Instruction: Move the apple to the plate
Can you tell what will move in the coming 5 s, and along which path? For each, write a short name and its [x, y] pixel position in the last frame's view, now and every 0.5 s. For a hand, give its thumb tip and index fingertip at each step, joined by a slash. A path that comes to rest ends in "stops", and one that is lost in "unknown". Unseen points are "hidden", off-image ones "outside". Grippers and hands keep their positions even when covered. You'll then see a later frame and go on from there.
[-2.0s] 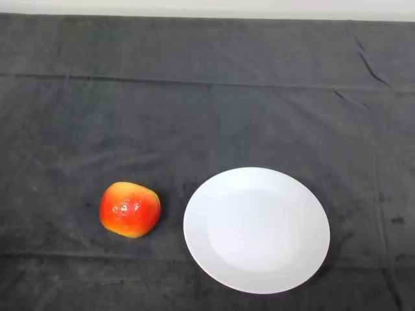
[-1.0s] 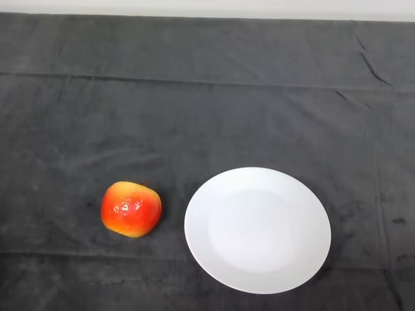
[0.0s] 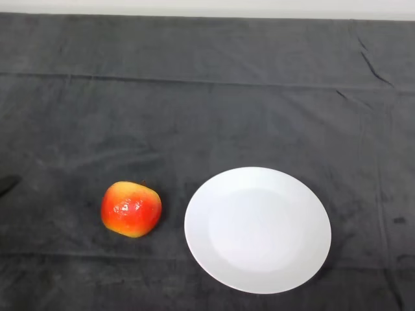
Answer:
red and yellow apple: [130, 210] [130, 210] [130, 210] [130, 210] [130, 210] [130, 210] [133, 209] [154, 195] [183, 194] [220, 190] [257, 205]
black robot hand: [19, 178]/[0, 152] [69, 191]/[0, 133] [115, 192]/[1, 121] [164, 211]/[60, 93] [184, 228]/[104, 104] [182, 246]/[119, 130] [169, 231]/[154, 176] [188, 222]/[178, 162] [216, 224]/[211, 161] [252, 223]/[250, 157] [285, 240]/[288, 176]

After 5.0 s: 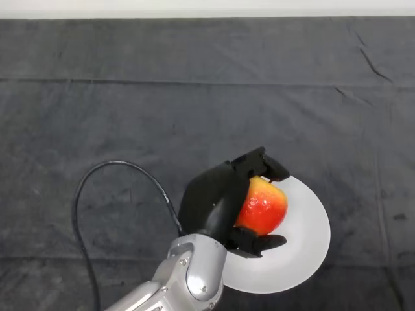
red and yellow apple: [257, 205] [270, 218] [267, 220] [264, 220] stops
black robot hand: [285, 240]/[288, 176] [296, 254]/[302, 189] [285, 275]/[270, 135] [243, 208]/[203, 55] [137, 168]/[25, 5] [3, 153]/[0, 26] outside outside outside outside outside

